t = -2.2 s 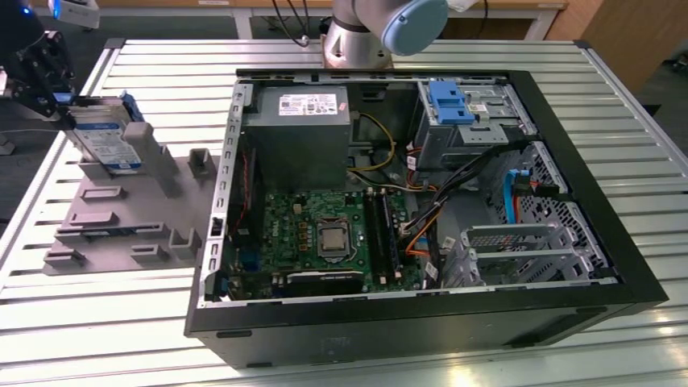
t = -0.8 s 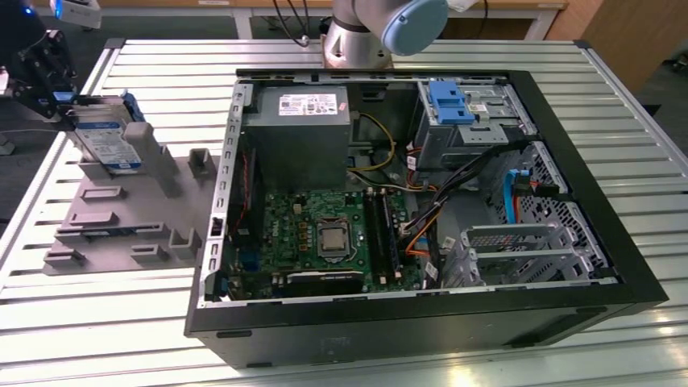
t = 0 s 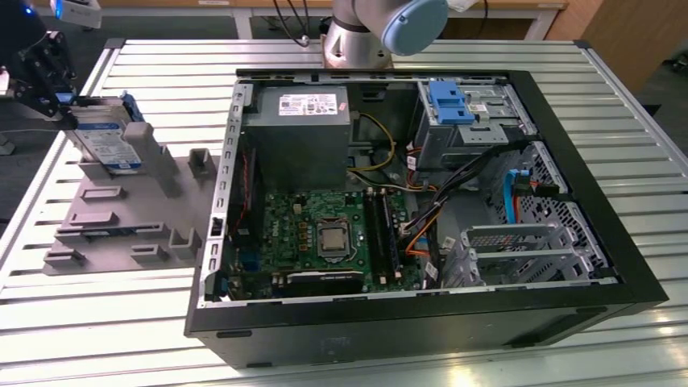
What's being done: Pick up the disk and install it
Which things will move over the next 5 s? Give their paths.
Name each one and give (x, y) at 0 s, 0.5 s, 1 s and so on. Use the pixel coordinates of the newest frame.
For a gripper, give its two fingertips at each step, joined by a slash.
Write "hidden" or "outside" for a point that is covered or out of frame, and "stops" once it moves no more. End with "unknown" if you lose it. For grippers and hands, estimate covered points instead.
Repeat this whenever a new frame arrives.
hard disk in blue caddy: (111, 137) (111, 137) (110, 136) (109, 134) (107, 130) (105, 127) (103, 124) (100, 120) stops
gripper: (79, 117)/(72, 130) (79, 117)/(72, 130) (79, 117)/(72, 130) (77, 114)/(70, 127) (75, 111)/(67, 124) (72, 107)/(65, 120) (69, 103)/(62, 116) (66, 99)/(58, 112) stops

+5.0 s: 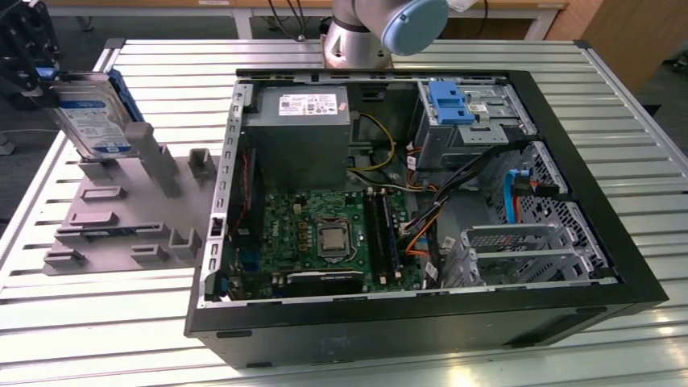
hard disk in blue caddy: (98, 116) (97, 115) (97, 113) (96, 112) (95, 111) (95, 110) (94, 109) (94, 108) stops
gripper: (63, 95)/(55, 108) (62, 94)/(54, 107) (61, 92)/(53, 105) (60, 91)/(52, 104) (60, 90)/(51, 103) (59, 88)/(50, 101) (57, 87)/(49, 100) (57, 85)/(48, 99) (56, 84)/(47, 97) stops

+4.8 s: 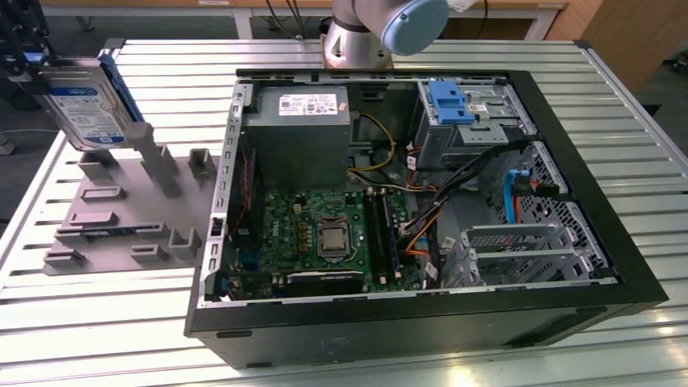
hard disk in blue caddy: (91, 104) (90, 102) (89, 100) (88, 98) (87, 96) (86, 95) (85, 93) (84, 91) (83, 89) stops
gripper: (54, 82)/(45, 95) (52, 79)/(43, 93) (51, 77)/(42, 91) (49, 75)/(40, 88) (48, 73)/(38, 86) (46, 71)/(37, 84) (45, 69)/(35, 82) (43, 67)/(33, 80) (42, 64)/(32, 77) stops

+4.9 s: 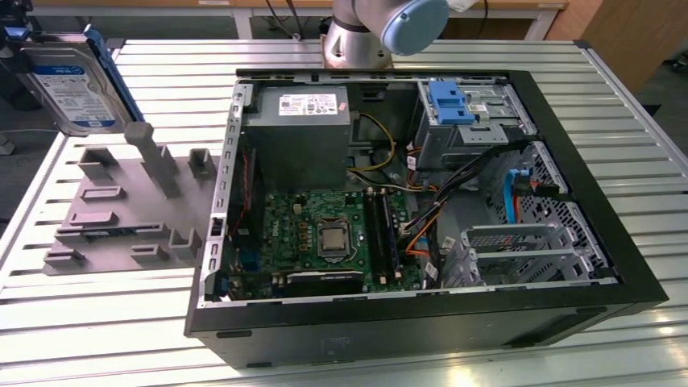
hard disk in blue caddy: (81, 85) (81, 85) (78, 80) (73, 71) (66, 60) (58, 47) (53, 39) (50, 33) (46, 26) (42, 18) (37, 10)
gripper: (39, 60)/(29, 74) (39, 60)/(29, 74) (35, 54)/(24, 67) (26, 42)/(15, 55) (17, 29)/(5, 42) (8, 16)/outside (0, 4)/outside outside outside outside outside

